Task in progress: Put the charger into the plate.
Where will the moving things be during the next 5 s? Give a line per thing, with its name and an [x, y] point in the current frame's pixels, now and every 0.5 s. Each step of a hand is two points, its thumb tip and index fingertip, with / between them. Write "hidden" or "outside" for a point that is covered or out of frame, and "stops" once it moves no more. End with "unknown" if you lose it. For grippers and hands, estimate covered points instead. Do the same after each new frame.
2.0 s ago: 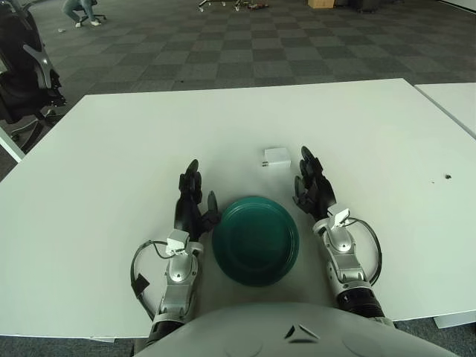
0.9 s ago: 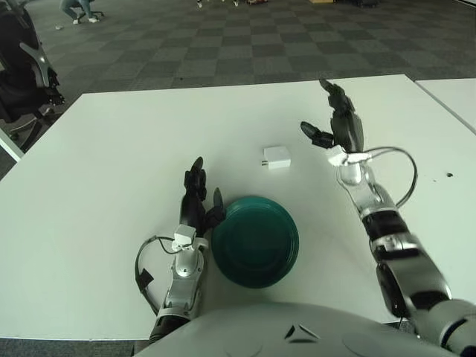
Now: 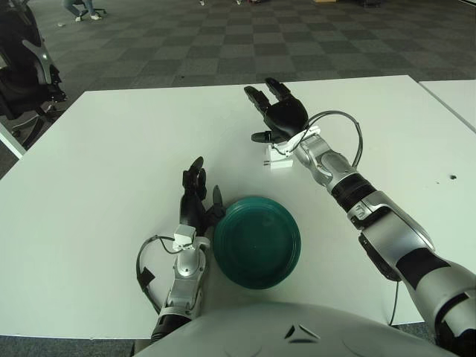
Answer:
right robot hand: [252, 138]/[246, 89] [253, 152]/[242, 109] [264, 164]/[255, 126] [271, 170]/[265, 135] [274, 168]/[269, 134] [274, 169]/[269, 137] [272, 169]/[269, 139] [270, 169]/[270, 141] stops

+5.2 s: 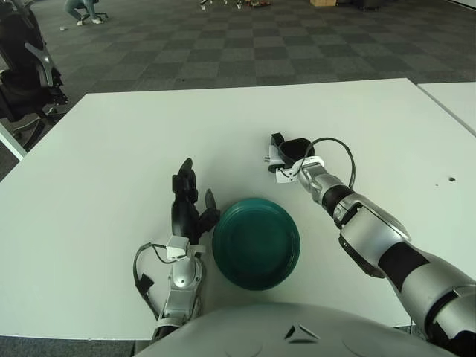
white charger: [281, 155] [291, 147] [286, 124] [265, 144] [250, 179] [253, 203] [255, 226] [251, 238] [250, 239] [250, 240] [247, 247]
left robot hand: [209, 190]/[190, 158] [213, 188]/[196, 156] [214, 181]/[198, 151] [214, 177]/[198, 147] [214, 178]/[198, 148] [216, 183]/[200, 154] [217, 187]/[202, 160] [216, 189]/[201, 162] [210, 186]/[197, 160] [206, 182]/[195, 158] [201, 180]/[191, 157]
right robot hand: [269, 168]/[274, 141] [285, 163]/[282, 132] [282, 144]/[271, 113] [267, 165]/[245, 135] [262, 199]/[227, 177] [268, 221]/[229, 204] [273, 242]/[231, 231] [270, 255]/[233, 242] [270, 257]/[225, 242] [270, 256]/[222, 241] [269, 250]/[223, 228]

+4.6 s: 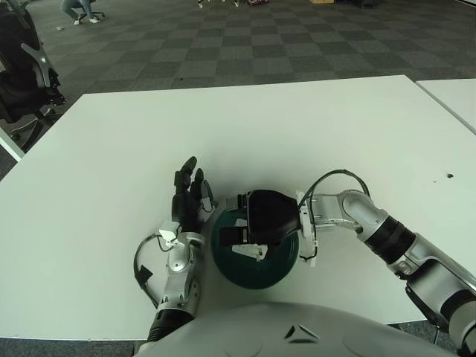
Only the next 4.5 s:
white charger: [250, 240] [246, 249] [246, 248] [246, 248] [247, 248] [245, 248] [245, 248] [245, 248] [247, 247] [248, 246]
left robot hand: [205, 181]/[195, 157] [200, 179]/[190, 157] [196, 179]/[186, 157] [190, 178]/[178, 153] [198, 178]/[187, 153] [207, 181]/[196, 154] [206, 186]/[196, 158] [205, 192]/[196, 164] [206, 203]/[197, 172] [209, 204]/[198, 173]
right robot hand: [270, 256]/[222, 240] [269, 249]/[224, 225] [268, 237]/[216, 213] [269, 230]/[213, 194] [271, 186]/[235, 141] [295, 165]/[282, 123] [304, 166]/[301, 133] [310, 167]/[311, 139] [304, 170]/[303, 143] [301, 164]/[301, 139]

